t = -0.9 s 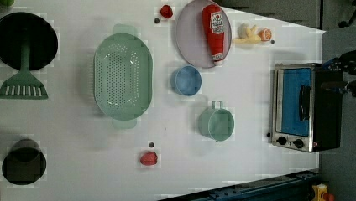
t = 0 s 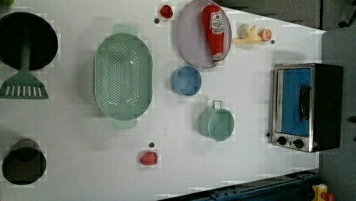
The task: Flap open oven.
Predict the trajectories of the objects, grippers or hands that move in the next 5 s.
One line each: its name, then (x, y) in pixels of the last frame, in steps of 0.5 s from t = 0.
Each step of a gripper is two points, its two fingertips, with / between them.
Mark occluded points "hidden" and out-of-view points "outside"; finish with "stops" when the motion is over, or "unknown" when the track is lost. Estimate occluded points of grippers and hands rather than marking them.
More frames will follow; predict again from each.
blue oven door with black handle: (294, 102) (294, 102) (294, 102) (294, 102) (294, 102) (294, 102) (294, 102) (293, 102) (289, 102) (278, 101) (266, 100)
robot gripper: (348, 119)/(354, 115) (328, 129)/(329, 127) (331, 121)/(332, 119) (326, 115)/(327, 113) (319, 110)/(320, 108) (312, 108)/(313, 106) (307, 108)/(307, 106) (303, 107)/(303, 104) (294, 105)/(294, 103) (272, 104)/(272, 101) (250, 105)/(250, 102)

